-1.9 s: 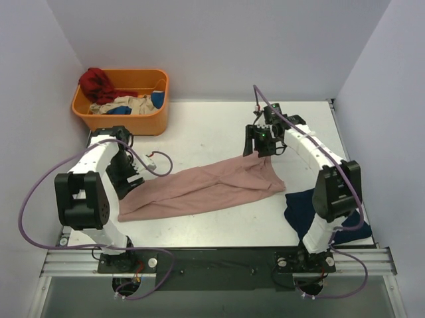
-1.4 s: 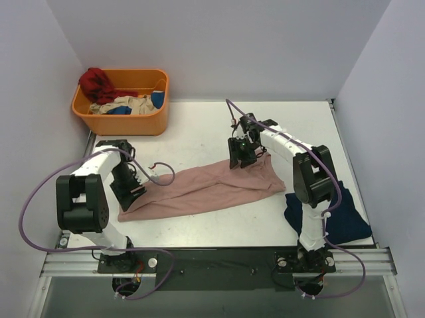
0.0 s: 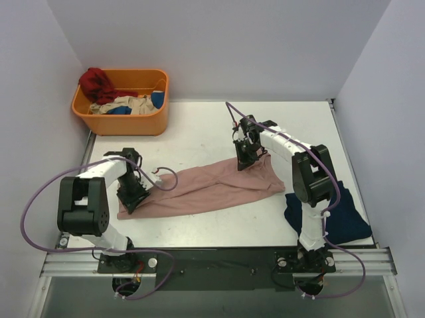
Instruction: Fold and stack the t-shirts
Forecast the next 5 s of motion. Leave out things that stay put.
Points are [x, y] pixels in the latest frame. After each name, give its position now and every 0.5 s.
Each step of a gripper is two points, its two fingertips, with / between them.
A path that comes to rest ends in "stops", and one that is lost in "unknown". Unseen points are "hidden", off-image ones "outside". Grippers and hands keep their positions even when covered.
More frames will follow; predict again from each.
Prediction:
pink t-shirt: [209, 189] [206, 189] [206, 189] [206, 189] [206, 189] [199, 186] [201, 190] stops
robot's left gripper: [128, 208]/[131, 213] [130, 197]/[135, 203] [130, 207]/[133, 211] [128, 203]/[132, 207] [128, 203]/[128, 203] [124, 164]/[124, 164] [122, 188]/[122, 188] [121, 197]/[121, 197] [118, 186]/[123, 195] [144, 174]/[148, 181] [218, 193]/[218, 205]
robot's right gripper: [238, 170]/[240, 169] [238, 170]/[240, 169] [239, 171]/[241, 171] [239, 171]/[241, 171] [240, 172]/[242, 172] [238, 157]/[240, 157] [231, 181]/[232, 181] [229, 194]/[230, 194] [227, 197]/[236, 197] [248, 172]/[259, 173] [249, 175]/[254, 176]

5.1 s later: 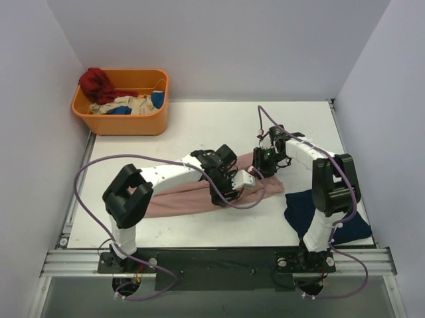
pink t-shirt: [203, 189] [203, 189] [203, 188] [203, 188] [203, 188] [203, 188] [203, 187] [209, 179] [219, 167] [223, 164] [223, 164]
robot's left gripper: [224, 194]/[225, 207] [231, 200]/[231, 200] [226, 188]/[226, 188] [224, 185]/[226, 191] [223, 180]/[226, 191] [191, 171]/[195, 177] [160, 172]/[166, 178] [159, 176]/[165, 182] [165, 186]/[172, 192] [159, 189]/[168, 195] [147, 176]/[159, 179]
robot's right gripper: [250, 177]/[256, 179] [254, 181]/[257, 181] [255, 177]/[257, 178] [253, 169]/[262, 171] [249, 172]/[251, 172] [255, 176]/[257, 177] [271, 191]/[272, 192] [274, 155]/[275, 156] [270, 119]/[271, 120] [275, 96]/[286, 105] [197, 198]/[211, 192]

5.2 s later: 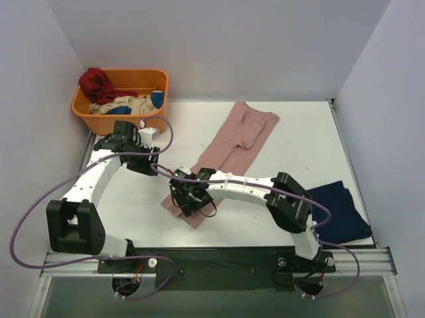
pink t-shirt: [223, 164] [228, 168] [235, 175] [235, 176] [235, 177] [235, 179] [236, 180] [238, 168] [240, 158] [241, 154] [241, 154]
robot's left gripper: [146, 170]/[158, 174] [148, 172]/[159, 175] [189, 191]/[192, 200] [192, 223]/[182, 237] [202, 227]/[191, 239] [200, 235]/[200, 235] [202, 238]/[202, 238] [209, 202]/[209, 202] [216, 161]/[216, 161] [219, 155]/[219, 155] [220, 147]/[222, 152]
robot's right gripper: [189, 213]/[201, 206] [207, 219]/[210, 218] [228, 235]/[241, 228] [245, 224]/[259, 226] [239, 234]/[247, 236] [247, 239]/[249, 239] [240, 247]/[246, 249] [244, 216]/[246, 217] [253, 172]/[255, 173] [256, 168]/[258, 169] [266, 156]/[273, 160]

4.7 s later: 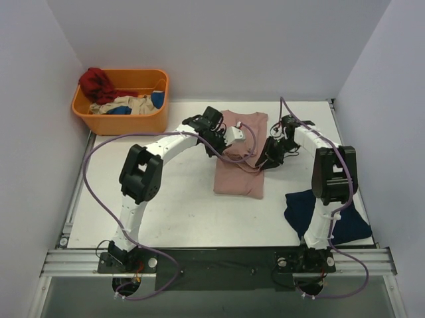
pink t-shirt: [241, 154] [241, 154] [241, 154] [241, 154] [241, 154] [243, 168] [235, 187] [231, 205] [230, 196] [232, 188] [235, 187]
robot's left gripper: [220, 155]/[220, 155] [215, 135]/[219, 141] [226, 163]/[228, 167] [220, 185]/[218, 200] [218, 188]/[218, 188] [216, 196]/[216, 196] [203, 223]/[203, 223] [197, 234]/[197, 234] [202, 181]/[202, 181] [208, 166]/[208, 166] [210, 161]/[215, 165]
robot's right gripper: [256, 165]/[261, 169] [268, 150]/[273, 153] [255, 161]/[258, 162] [261, 171]/[270, 175] [256, 193]/[260, 195] [263, 206]/[265, 207] [258, 231]/[260, 232] [259, 242]/[261, 243] [257, 187]/[259, 188] [257, 170]/[259, 171] [261, 166]/[267, 170]

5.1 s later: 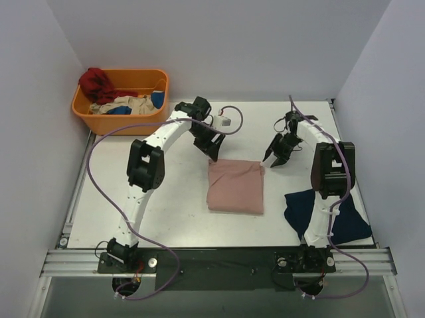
robot's left gripper: [208, 154]/[216, 160] [210, 157]/[218, 163] [212, 161]/[219, 165] [217, 163]/[218, 163] [219, 162]/[219, 163] [225, 163]/[226, 163] [220, 165]/[221, 165] [217, 161]/[221, 162] [208, 153]/[219, 155] [209, 174]/[209, 174] [207, 174]/[211, 173]
robot's right gripper: [264, 161]/[270, 166] [254, 173]/[264, 176] [256, 174]/[265, 177] [249, 162]/[257, 164] [255, 164]/[257, 165] [267, 165]/[268, 166] [261, 164]/[268, 167] [259, 167]/[275, 173] [249, 176]/[262, 183] [249, 175]/[256, 180] [250, 178]/[251, 179]

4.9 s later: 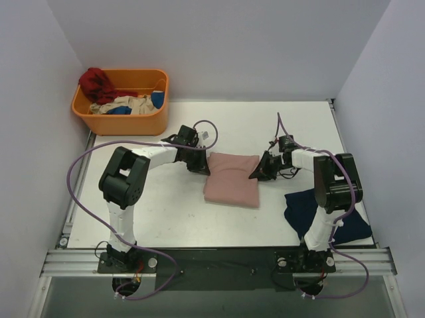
pink t-shirt: [232, 180] [236, 195] [260, 209] [278, 214] [300, 218] [315, 213] [322, 217] [323, 213] stops
robot's left gripper: [209, 174]/[209, 174] [177, 156]/[187, 155] [176, 147]/[187, 148] [174, 142]/[185, 143] [174, 142]/[185, 143] [174, 142]/[185, 143] [175, 142]/[186, 143] [176, 143]/[187, 144] [176, 143]/[186, 145] [170, 138]/[181, 140] [158, 156]/[170, 161]
robot's right gripper: [250, 178]/[251, 179] [257, 195]/[259, 195] [275, 196]/[277, 195] [291, 202]/[293, 200] [309, 203]/[311, 201] [326, 199]/[328, 197] [343, 212]/[345, 210] [345, 203]/[346, 201] [347, 209]/[362, 191] [326, 161]/[350, 153] [298, 187]/[310, 190]

